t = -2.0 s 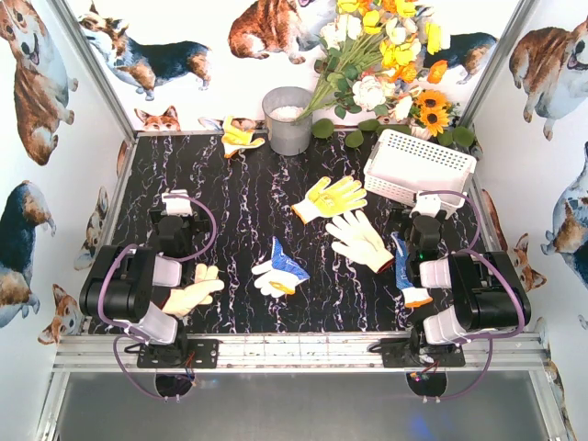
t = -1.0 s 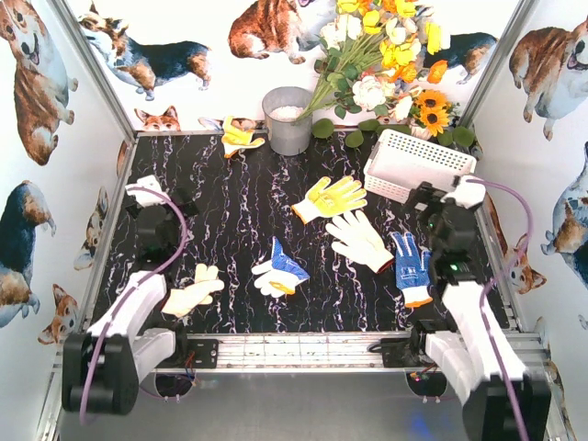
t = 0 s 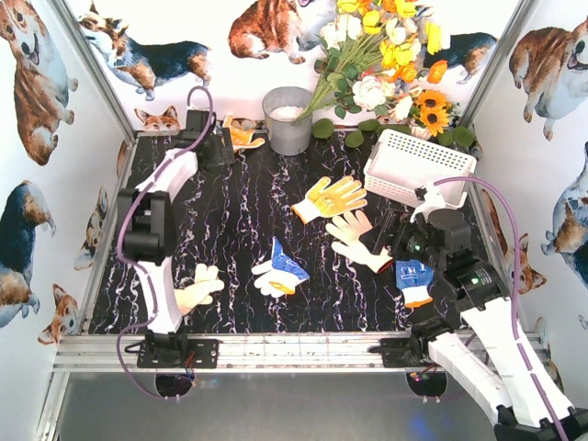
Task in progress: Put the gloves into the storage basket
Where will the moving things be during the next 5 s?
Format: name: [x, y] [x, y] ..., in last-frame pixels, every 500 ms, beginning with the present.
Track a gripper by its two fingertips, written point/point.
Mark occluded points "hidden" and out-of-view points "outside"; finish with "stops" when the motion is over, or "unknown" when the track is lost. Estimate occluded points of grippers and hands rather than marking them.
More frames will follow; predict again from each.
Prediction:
yellow-dotted white glove: [240, 138] [240, 138] [239, 138] [227, 142] [245, 194] [275, 219] [280, 232] [284, 239] [293, 244] [301, 257] [302, 275]
robot's left gripper: [205, 162]/[231, 157] [223, 161]/[235, 158] [232, 158]/[234, 157] [218, 140]/[218, 140] [244, 183]/[244, 183] [274, 206]/[274, 206] [277, 231]/[277, 231] [280, 234]/[280, 234] [281, 242]/[281, 242] [254, 215]/[275, 228] [278, 228]/[293, 251]
robot's right gripper: [360, 236]/[384, 239] [364, 238]/[388, 241] [360, 237]/[384, 241] [355, 244]/[378, 248] [318, 256]/[339, 253] [294, 248]/[314, 240] [282, 260]/[303, 250] [283, 254]/[302, 245] [291, 245]/[291, 245] [300, 248]/[300, 248] [305, 263]/[305, 263]

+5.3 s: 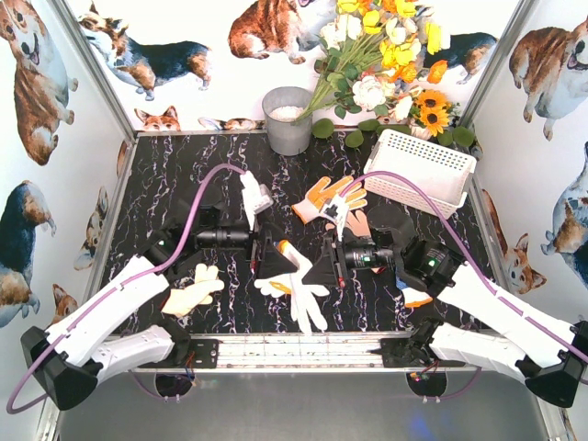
yellow-dotted white glove: [302, 287] [303, 288] [306, 258] [313, 251] [330, 296] [325, 300] [322, 297] [314, 293] [303, 289] stops
blue and white glove: [280, 272] [280, 272] [280, 272] [280, 272] [280, 272] [280, 272] [278, 273] [263, 276] [236, 281] stops
robot's left gripper: [291, 239]/[300, 265] [296, 263]/[297, 266] [308, 248]/[308, 248] [329, 256]/[329, 256] [327, 299]/[338, 315] [324, 280]/[331, 287] [313, 265]/[320, 268] [286, 267]/[294, 269] [257, 270]/[269, 272] [273, 277]/[285, 279] [279, 271]/[284, 272]
robot's right gripper: [301, 279]/[302, 279] [304, 279]/[304, 278] [326, 257]/[346, 251] [354, 254]/[380, 255] [343, 273]/[367, 277] [341, 284]/[352, 287] [339, 287]/[348, 289] [318, 274]/[326, 275] [302, 269]/[315, 269] [316, 281]/[331, 283] [320, 289]/[325, 290]

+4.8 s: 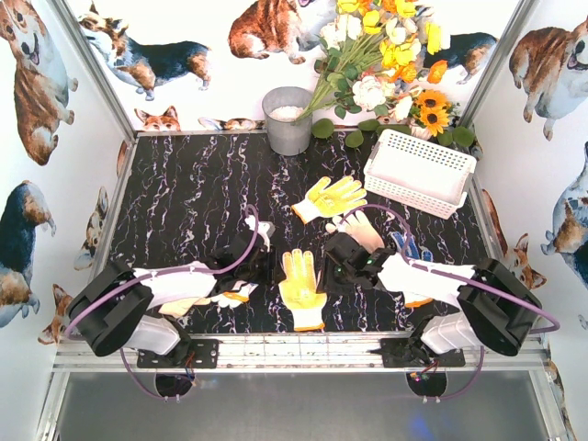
yellow-dotted white glove: [331, 198] [331, 198] [331, 198] [331, 198] [331, 198] [331, 198] [324, 202] [303, 212] stops
robot's left gripper: [279, 274]/[286, 275] [282, 268]/[285, 268] [273, 260]/[289, 262] [282, 221]/[298, 223] [292, 212]/[302, 211] [297, 210]/[302, 209] [298, 208]/[298, 208] [274, 221]/[274, 221] [259, 226]/[268, 228] [267, 226]/[276, 228] [266, 225]/[275, 227]
robot's right gripper: [318, 290]/[325, 291] [322, 286]/[326, 287] [326, 281]/[340, 284] [344, 250]/[366, 253] [339, 261]/[360, 262] [342, 264]/[363, 265] [345, 267]/[366, 269] [347, 271]/[368, 273] [347, 273]/[367, 277] [344, 274]/[363, 278] [341, 274]/[360, 279]

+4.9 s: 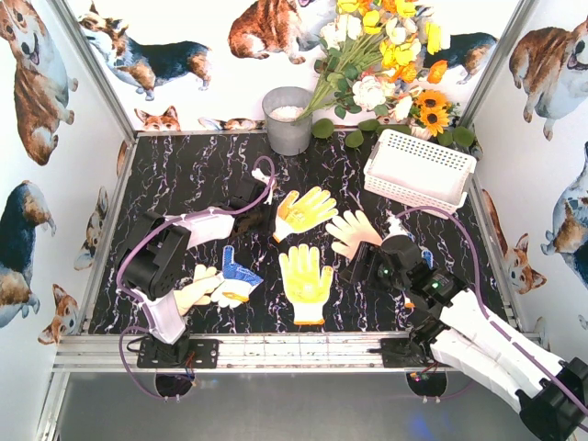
yellow-dotted white glove: [301, 213] [301, 213] [301, 213] [291, 214] [271, 215] [270, 231] [273, 245] [268, 252] stops
robot's left gripper: [266, 225]/[275, 227] [264, 218]/[273, 220] [266, 219]/[275, 221] [266, 226]/[266, 226] [243, 207]/[243, 207] [277, 230]/[277, 230] [290, 261]/[291, 261] [274, 248]/[294, 262] [194, 211]/[224, 209] [170, 214]/[202, 207] [168, 214]/[200, 207]
robot's right gripper: [341, 274]/[361, 279] [338, 275]/[358, 279] [336, 275]/[356, 280] [336, 274]/[356, 279] [333, 272]/[352, 277] [330, 266]/[347, 276] [323, 263]/[342, 272] [309, 260]/[328, 265] [285, 268]/[306, 262] [261, 273]/[283, 261] [258, 278]/[276, 262]

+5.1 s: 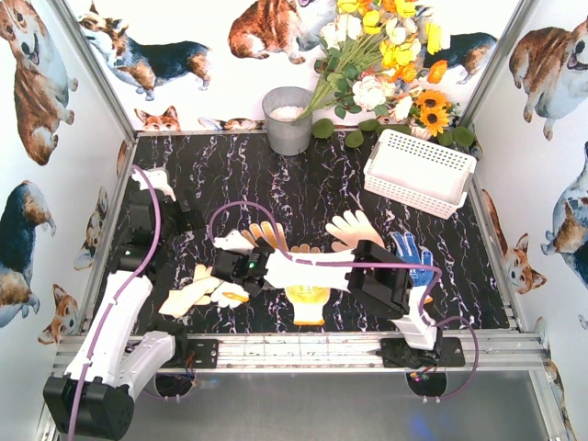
yellow-dotted white glove: [265, 254] [266, 249] [278, 235] [287, 228] [290, 230] [291, 233] [290, 237] [288, 241] [284, 243] [285, 239] [292, 232]
robot's left gripper: [167, 214]/[200, 207] [166, 215]/[198, 208] [153, 216]/[186, 206] [199, 211]/[224, 213] [272, 236]/[294, 253] [274, 231]/[295, 245] [284, 234]/[284, 234] [283, 237]/[283, 237] [282, 234]/[282, 234] [286, 223]/[286, 223] [292, 215]/[292, 215]
robot's right gripper: [261, 279]/[278, 263] [267, 266]/[275, 256] [275, 215]/[275, 215] [301, 235]/[301, 235] [292, 218]/[292, 218] [289, 221]/[289, 221] [286, 221]/[287, 223] [281, 225]/[289, 232] [277, 231]/[288, 239] [281, 231]/[291, 239] [291, 221]/[291, 222]

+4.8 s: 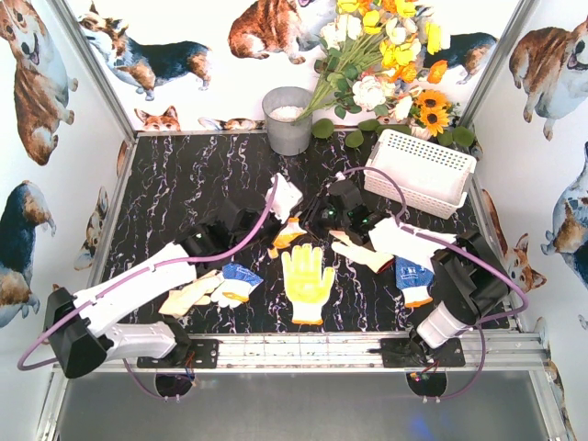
yellow-dotted white glove: [308, 284] [308, 284] [308, 284] [307, 284] [304, 287] [298, 288] [296, 289] [296, 289] [296, 291] [299, 293] [301, 294]
yellow-dotted white glove: [288, 234] [296, 228] [305, 236] [309, 249] [306, 256] [302, 259] [295, 260] [296, 264] [298, 271] [300, 278] [302, 284]
robot's left gripper: [289, 222]/[289, 222] [293, 206]/[293, 206] [305, 223]/[305, 223] [307, 240]/[307, 240] [298, 251]/[298, 251] [290, 254]/[290, 254] [283, 247]/[283, 247] [282, 260]/[282, 260] [288, 283]/[288, 283] [297, 297]/[297, 297] [301, 311]/[301, 311]
robot's right gripper: [287, 227]/[289, 229] [296, 213]/[296, 214] [310, 233]/[310, 233] [316, 249]/[317, 250] [319, 259]/[322, 261] [318, 265]/[321, 266] [308, 267]/[308, 267] [308, 266]/[309, 266] [310, 272]/[311, 272] stops

